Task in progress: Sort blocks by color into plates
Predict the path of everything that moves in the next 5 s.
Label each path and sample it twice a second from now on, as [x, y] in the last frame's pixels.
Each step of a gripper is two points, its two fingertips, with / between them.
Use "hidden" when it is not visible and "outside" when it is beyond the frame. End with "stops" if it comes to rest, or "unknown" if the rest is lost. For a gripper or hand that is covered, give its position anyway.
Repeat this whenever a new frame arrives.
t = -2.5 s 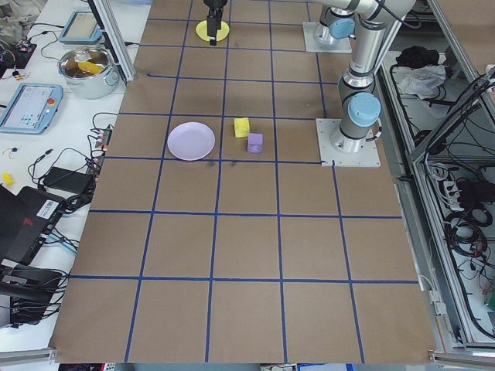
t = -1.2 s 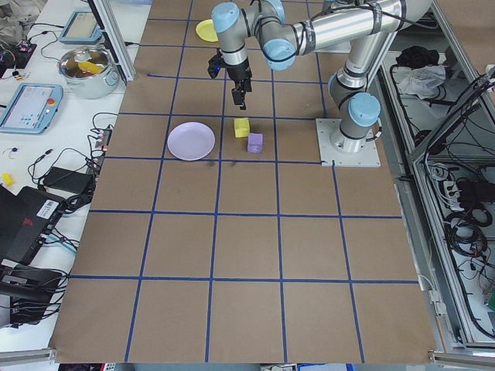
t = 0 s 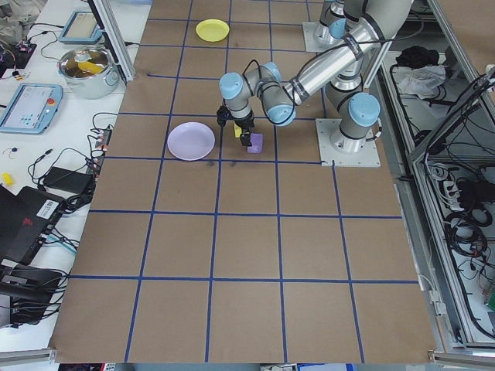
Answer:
purple block: [255, 143] [254, 143] [253, 142] [241, 140] [219, 135] [208, 136] [196, 138] [196, 142] stops
right gripper: [247, 145]/[247, 137] [249, 146]/[250, 137] [251, 146]/[253, 138] [240, 144]/[243, 137] [218, 139]/[222, 134] [206, 140]/[211, 135] [195, 141]/[200, 137] [193, 135]/[199, 132] [201, 132]/[207, 129] [216, 131]/[222, 127] [231, 130]/[237, 124]

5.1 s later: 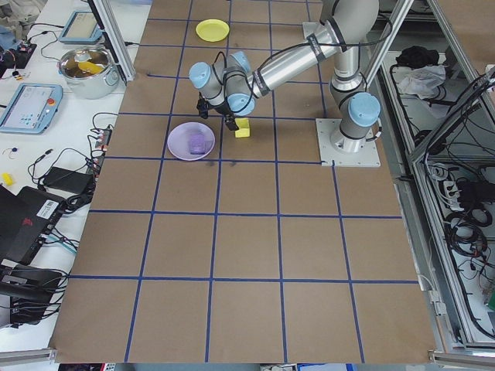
yellow block: [241, 128] [242, 128] [242, 122] [241, 110] [246, 82] [249, 63] [249, 64] [248, 65] stops
right gripper: [234, 130]/[240, 124] [236, 133]/[243, 125] [237, 127]/[244, 119] [237, 112]/[244, 106] [243, 85]/[247, 79] [247, 66]/[250, 59] [248, 66]/[249, 58] [244, 68]/[244, 61] [229, 78]/[229, 71] [219, 76]/[218, 70] [212, 67]/[212, 61]

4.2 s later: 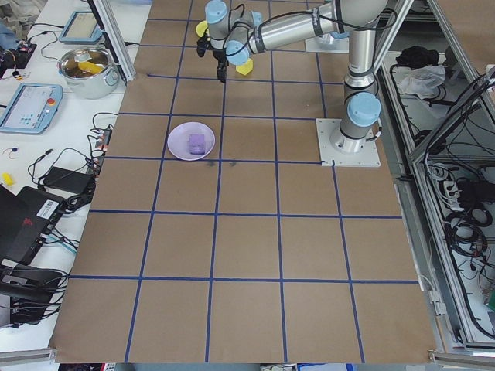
yellow block: [244, 66] [244, 66] [244, 66] [244, 66] [244, 66] [244, 66] [244, 65] [243, 65] [234, 51] [218, 28] [214, 18]
right gripper: [223, 82]/[222, 76] [216, 72]/[215, 66] [210, 62]/[209, 56] [208, 53]/[207, 46] [206, 43]/[205, 36] [211, 38]/[210, 31] [222, 37]/[221, 31] [233, 37]/[232, 30] [238, 36]/[237, 30] stops
left gripper: outside outside [241, 30]/[237, 25] [244, 44]/[239, 38] [248, 57]/[241, 51] [249, 64]/[242, 58] [248, 65]/[241, 58] [247, 65]/[241, 59] [237, 53]/[232, 47] [221, 30]/[216, 24] [216, 19]/[212, 14]

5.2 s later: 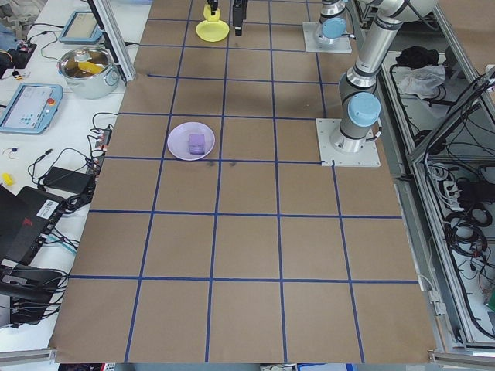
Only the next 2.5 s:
yellow block: [212, 13] [211, 20] [210, 26] [210, 31] stops
right gripper: [238, 36]/[237, 29] [238, 36]/[237, 29] [238, 36]/[237, 29] [236, 37]/[235, 31] [229, 43]/[227, 37] [221, 50]/[219, 43]

